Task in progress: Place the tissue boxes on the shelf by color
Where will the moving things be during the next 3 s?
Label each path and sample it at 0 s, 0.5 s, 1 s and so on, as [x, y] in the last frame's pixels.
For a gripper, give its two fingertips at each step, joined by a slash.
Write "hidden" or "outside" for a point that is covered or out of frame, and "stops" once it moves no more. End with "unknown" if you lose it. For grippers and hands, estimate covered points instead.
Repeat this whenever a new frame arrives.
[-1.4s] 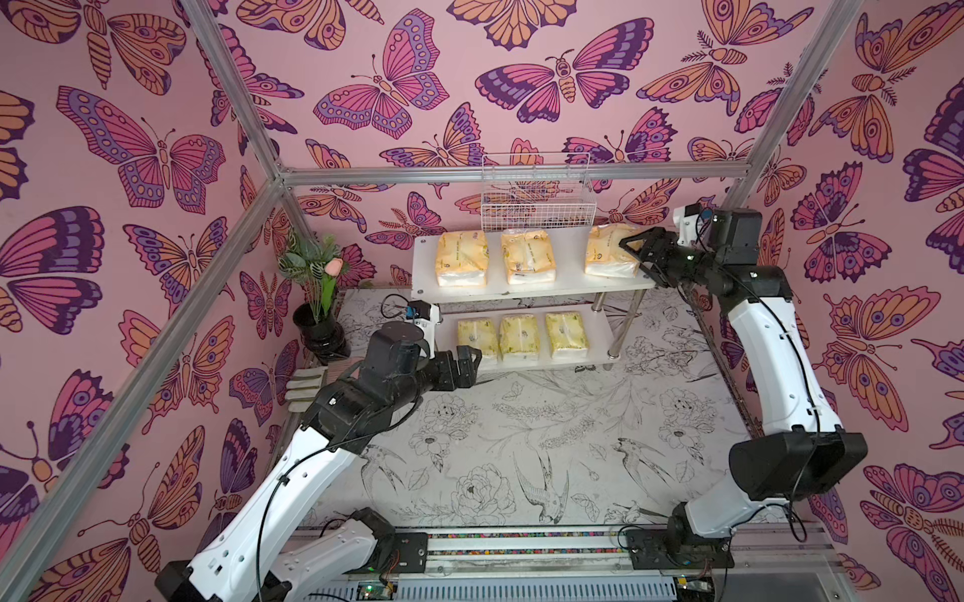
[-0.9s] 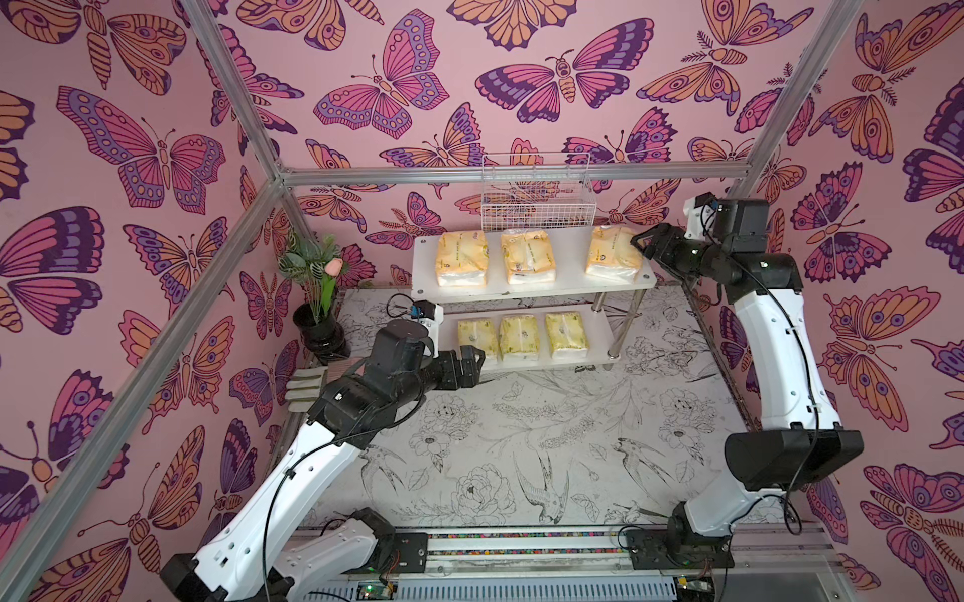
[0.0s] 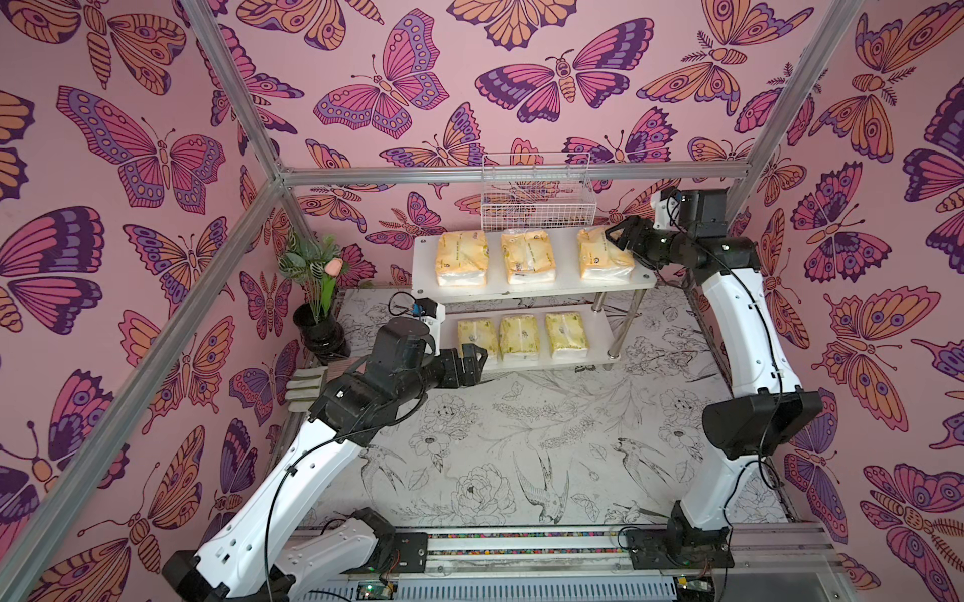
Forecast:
robot's left gripper: [446, 355]/[487, 354] [446, 355]/[487, 353] [400, 347]/[447, 345] [361, 375]/[407, 371] [359, 385]/[399, 378] [375, 374]/[412, 372] [378, 370]/[414, 369]
robot's right gripper: [605, 233]/[624, 247] [600, 229]/[619, 245] [656, 231]/[685, 252] [663, 364]/[704, 381] [655, 376]/[694, 389] [646, 361]/[685, 370] [644, 363]/[682, 371]

